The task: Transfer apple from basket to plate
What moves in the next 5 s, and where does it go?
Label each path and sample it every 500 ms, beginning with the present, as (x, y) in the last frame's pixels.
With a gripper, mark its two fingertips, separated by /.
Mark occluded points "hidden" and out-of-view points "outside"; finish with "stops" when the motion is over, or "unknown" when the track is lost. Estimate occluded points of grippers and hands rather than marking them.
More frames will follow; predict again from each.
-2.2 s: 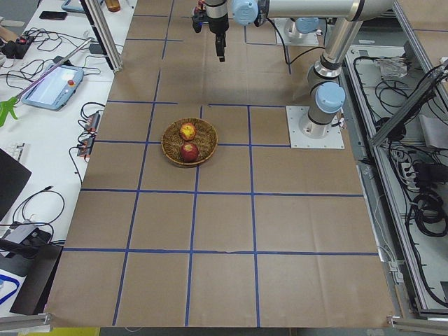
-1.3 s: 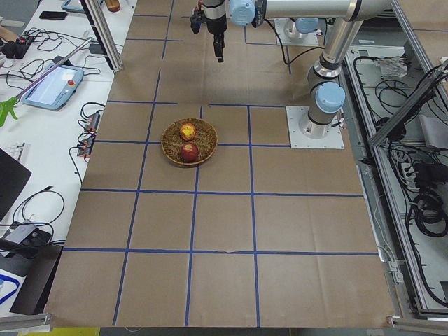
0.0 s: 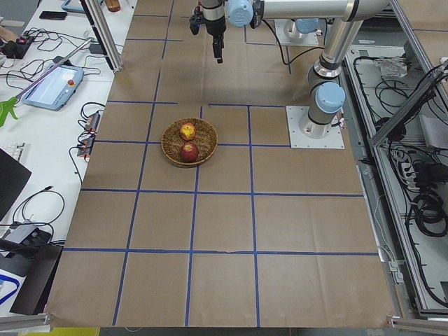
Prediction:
yellow-red apple: (188, 131) (188, 131) (188, 131) (188, 131) (188, 131) (188, 131) (188, 131) (188, 131) (188, 128) (187, 102) (190, 80)
right gripper: (220, 63)/(220, 59) (220, 63)/(220, 59) (219, 64)/(219, 59) (209, 85)/(211, 80) (200, 105)/(202, 100) (188, 121)/(194, 115) (176, 132)/(185, 124) (177, 135)/(187, 127) (182, 133)/(192, 125) (183, 109)/(190, 99) (187, 87)/(191, 78)

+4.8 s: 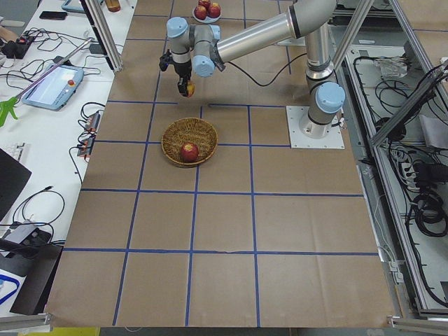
yellow-red apple: (187, 88) (193, 70) (197, 64) (198, 66) (198, 66) (198, 66) (198, 66) (198, 66) (198, 66) (198, 66) (198, 58)
right gripper: (184, 95)/(189, 85) (191, 77)/(194, 68) (195, 70)/(198, 62) (196, 71)/(199, 62) (193, 67)/(195, 59) (199, 62)/(201, 55) (208, 56)/(209, 50) (216, 49)/(217, 44) (220, 50)/(221, 45) (222, 53)/(222, 49) (223, 55)/(223, 51)
left gripper: outside outside outside outside outside outside outside (199, 36)/(200, 30) (199, 47)/(200, 40) (198, 63)/(199, 55) (198, 64)/(199, 55)

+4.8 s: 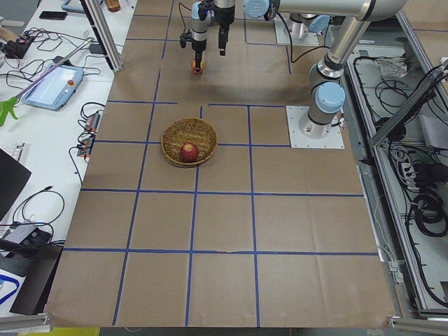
yellow-red apple: (198, 66) (199, 49) (199, 31) (200, 14) hidden hidden hidden hidden hidden hidden hidden
left gripper: (198, 71)/(199, 63) (199, 54)/(199, 46) (199, 37)/(200, 29) (200, 19)/(201, 12) outside outside outside outside outside outside outside

